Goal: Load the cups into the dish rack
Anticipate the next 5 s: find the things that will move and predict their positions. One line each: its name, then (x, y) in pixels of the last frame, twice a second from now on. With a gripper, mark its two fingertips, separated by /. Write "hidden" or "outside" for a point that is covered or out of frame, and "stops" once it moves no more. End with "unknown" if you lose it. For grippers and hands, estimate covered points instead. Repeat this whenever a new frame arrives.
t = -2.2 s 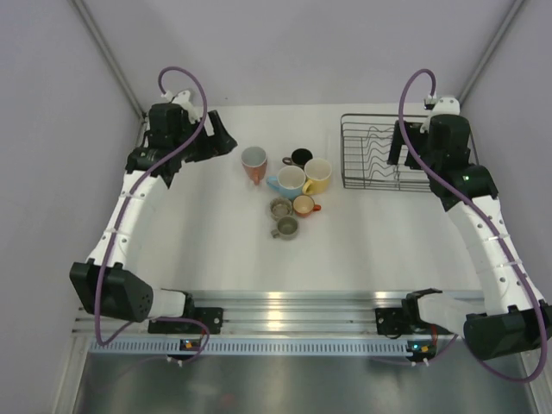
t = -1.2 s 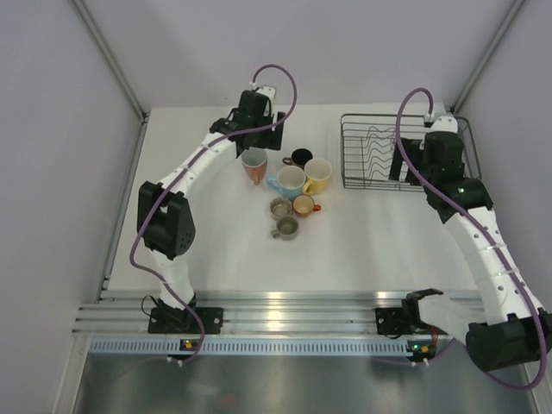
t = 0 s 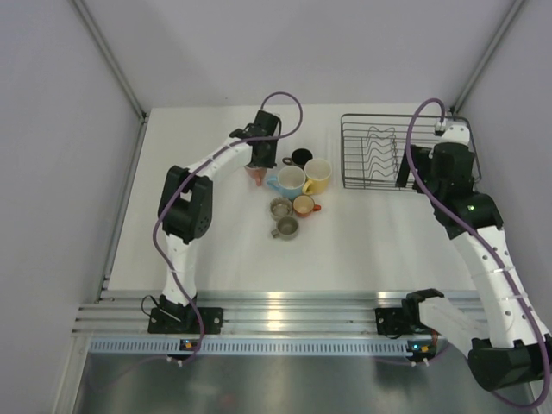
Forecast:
salmon pink mug: (256, 166) (249, 158) (262, 126) (301, 114) (321, 120) (330, 123) (333, 123) (335, 124) (342, 127) (355, 125) (365, 122)
robot's left gripper: (265, 166)/(269, 167) (257, 157)/(260, 158) (275, 122)/(278, 121) (305, 104)/(305, 103) (326, 115)/(325, 114) (330, 117)/(329, 116) (333, 116)/(332, 115) (335, 117)/(331, 114) (336, 123)/(332, 119) (336, 125)/(334, 122) (337, 128)/(335, 125)
robot's right gripper: (406, 170)/(443, 175) (403, 172)/(440, 176) (370, 153)/(399, 158) (344, 133)/(360, 137) (339, 123)/(350, 127) (336, 117)/(344, 121) (334, 117)/(339, 120) (335, 118)/(342, 121) (345, 119)/(354, 122) (359, 115)/(368, 120) (370, 110)/(380, 116)

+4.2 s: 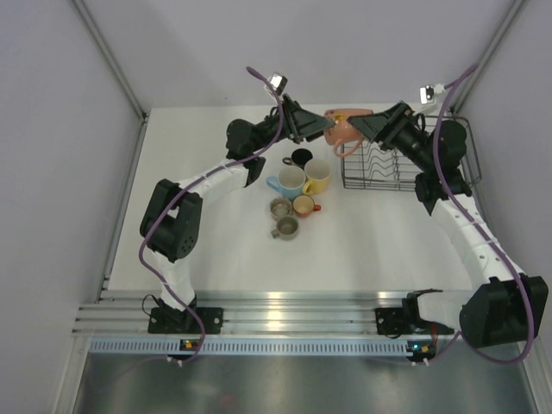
salmon pink mug: (349, 127) (359, 124) (370, 121) (388, 122) (407, 122) (414, 126) (413, 132) (412, 139) (411, 144) stops
robot's left gripper: (336, 124)/(333, 120) (337, 125)/(334, 122) (337, 130)/(336, 127) (330, 140)/(334, 139) (276, 126)/(290, 127) (231, 134)/(253, 133) (214, 132)/(237, 129) (213, 133)/(235, 129) (209, 132)/(234, 128) stops
robot's right gripper: (352, 117)/(361, 121) (362, 114)/(372, 119) (373, 109)/(384, 115) (390, 108)/(406, 115) (406, 111)/(427, 117) (409, 114)/(431, 118) (409, 119)/(430, 122) (403, 135)/(424, 138) (405, 135)/(425, 138) (405, 135)/(429, 138) (415, 121)/(442, 125)

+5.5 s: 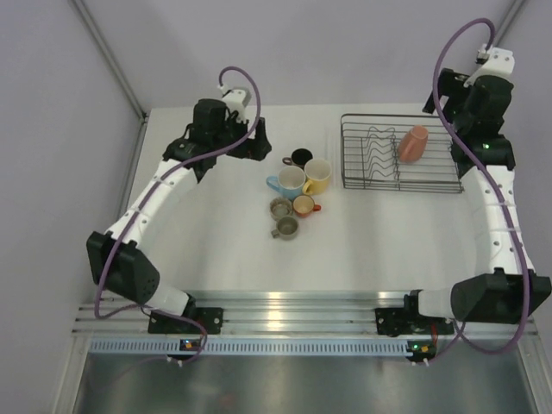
light blue mug: (290, 182) (290, 182) (290, 182) (290, 182) (288, 181) (284, 176) (288, 140) (297, 111) (314, 101) (325, 102) (335, 105)
robot's left gripper: (241, 142)/(268, 147) (263, 148)/(286, 157) (271, 163)/(292, 173) (276, 175)/(286, 180) (280, 176)/(281, 176) (274, 172)/(276, 173) (275, 135)/(277, 135) (280, 106)/(281, 106) (304, 97)/(304, 96) (323, 106)/(323, 105) (327, 107)/(327, 106)
robot's right gripper: (436, 93)/(473, 102) (429, 129)/(466, 137) (428, 134)/(464, 143) (425, 140)/(461, 150) (426, 142)/(462, 152) (425, 143)/(461, 153) (424, 143)/(460, 153) (396, 138)/(423, 147) (375, 113)/(389, 118) (345, 104)/(354, 103) (335, 104)/(345, 103)

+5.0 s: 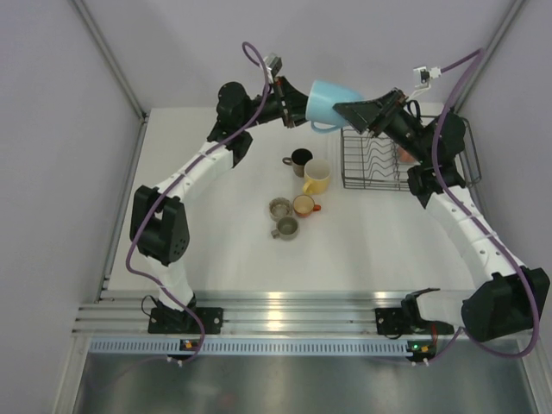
light blue mug: (335, 105) (336, 107) (336, 108) (336, 108) (336, 106) (337, 108) (337, 108) (338, 109) (343, 105) (346, 102) (347, 103)
robot's left gripper: (327, 107)/(327, 106) (331, 109)/(331, 108) (331, 110)/(331, 107) (331, 108)/(331, 107) (331, 107)/(331, 106) (332, 109)/(332, 108) (333, 109)/(333, 108) (334, 110)/(334, 109) (339, 105)/(339, 104) stops
robot's right gripper: (335, 104)/(345, 103) (335, 102)/(342, 101) (334, 104)/(343, 103) (335, 103)/(344, 103) (335, 103)/(343, 102) (334, 104)/(343, 104) (334, 104)/(343, 104) (335, 107)/(344, 106) (326, 125)/(338, 123) (326, 126)/(339, 124) (334, 117)/(349, 113)

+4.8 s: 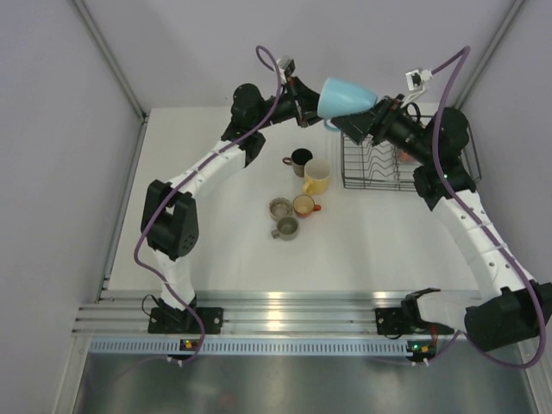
light blue mug: (347, 102) (346, 104) (345, 105) (344, 105) (353, 108) (366, 110) (380, 113) (418, 118) (446, 127) (452, 135) (451, 141)
robot's left gripper: (340, 105)/(340, 104) (340, 107)/(339, 106) (339, 108)/(339, 107) (339, 108)/(339, 105) (340, 111)/(339, 105) (330, 106)/(329, 99) (324, 107)/(324, 101) (306, 121)/(314, 118) (293, 133)/(305, 131) (280, 128)/(295, 126) (271, 125)/(285, 123)
robot's right gripper: (333, 118)/(347, 114) (336, 114)/(352, 110) (339, 112)/(351, 108) (340, 111)/(352, 108) (348, 115)/(359, 112) (366, 114)/(379, 115) (376, 116)/(390, 120) (414, 122)/(434, 131) (443, 122)/(466, 132) (449, 125)/(471, 135) (443, 133)/(464, 141)

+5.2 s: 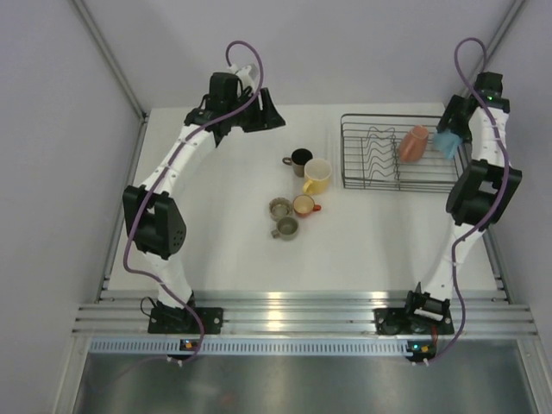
light blue mug: (449, 141) (448, 145) (445, 149) (442, 151) (443, 151) (444, 148) hidden hidden hidden (444, 147) (444, 147)
robot's left gripper: (269, 125)/(284, 123) (268, 120)/(282, 117) (268, 120)/(282, 118) (268, 120)/(282, 118) (267, 121)/(282, 118) (265, 121)/(280, 118) (261, 131)/(277, 129) (288, 148)/(304, 148) (299, 166)/(314, 166) (300, 171)/(315, 170) (306, 175)/(310, 174)
robot's right gripper: (440, 133)/(462, 141) (436, 137)/(458, 145) (436, 141)/(458, 149) (433, 144)/(455, 151) (431, 145)/(456, 153) (435, 134)/(463, 144) (444, 113)/(475, 124) (404, 144)/(435, 152) (404, 153)/(435, 161) (401, 162)/(432, 170) (398, 167)/(428, 176)

